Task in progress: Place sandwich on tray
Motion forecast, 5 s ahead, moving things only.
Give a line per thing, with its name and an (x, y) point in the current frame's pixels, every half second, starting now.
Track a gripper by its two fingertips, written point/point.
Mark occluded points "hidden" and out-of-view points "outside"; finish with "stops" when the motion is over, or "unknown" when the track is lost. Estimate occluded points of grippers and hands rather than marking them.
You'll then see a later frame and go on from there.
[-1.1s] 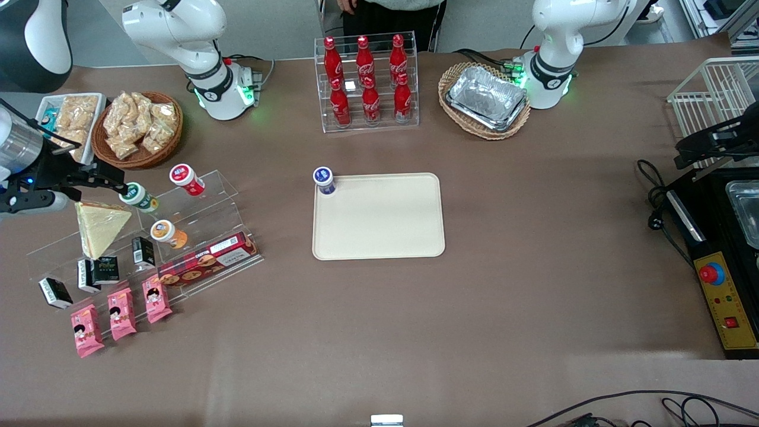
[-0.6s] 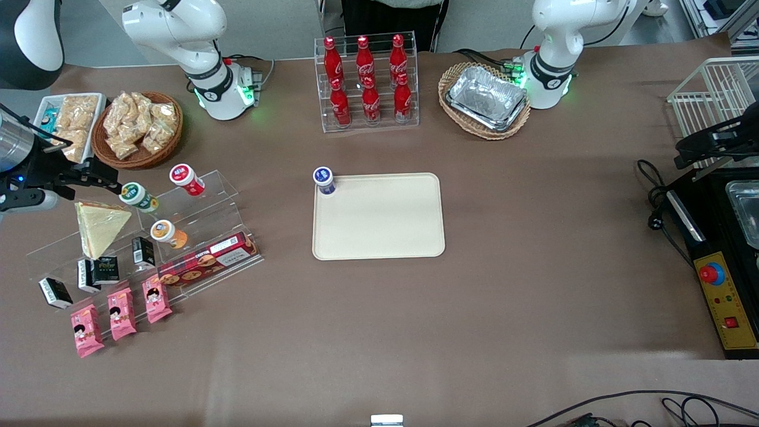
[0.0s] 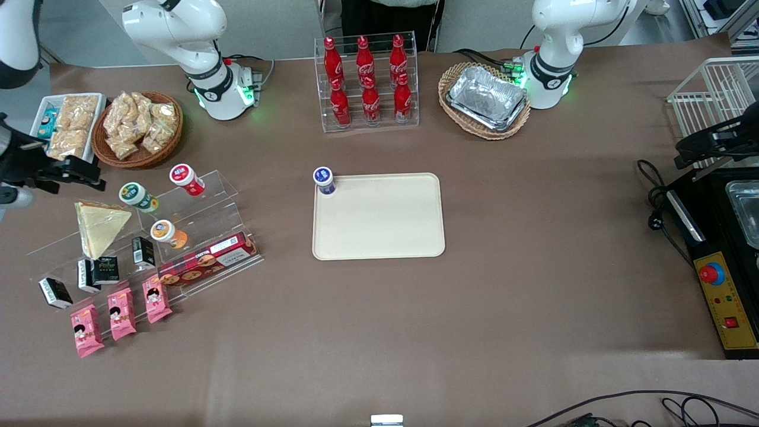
wrapped triangular sandwich: (101, 225) (101, 225) (101, 225) (101, 225) (101, 225) (101, 225) (101, 225) (97, 225) (79, 222) (61, 220) (79, 218)
gripper: (62, 190)/(104, 187) (36, 182)/(74, 189) (27, 183)/(55, 200) (34, 194)/(57, 216) (48, 206)/(69, 226) (67, 214)/(88, 233) (76, 215)/(96, 234) (86, 220)/(99, 229) (66, 219)/(75, 224) (29, 210)/(39, 215) (61, 215)/(75, 214)

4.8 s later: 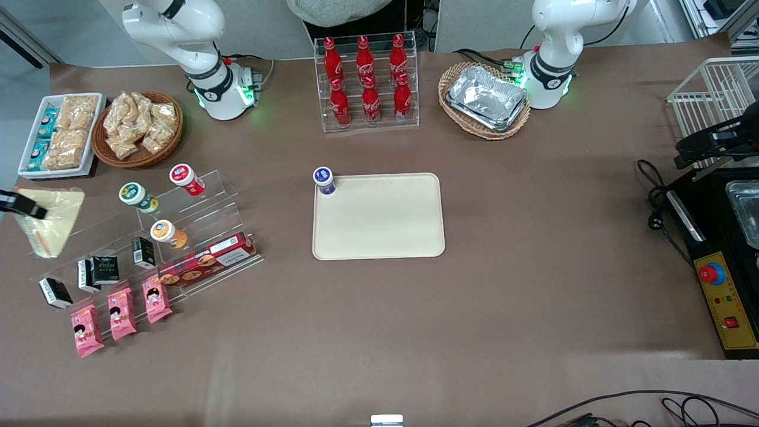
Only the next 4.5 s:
wrapped triangular sandwich: (51, 218) (116, 218) (218, 212) (302, 209) (330, 213) (358, 218) (373, 224) stops
gripper: (32, 213)/(45, 215) (94, 216)/(108, 212) (193, 203)/(206, 194) (290, 200)/(300, 188) (339, 210)/(346, 197) (364, 221)/(369, 207) (370, 228)/(374, 213) (369, 233)/(377, 211) (356, 243)/(369, 215) (272, 229)/(300, 199)

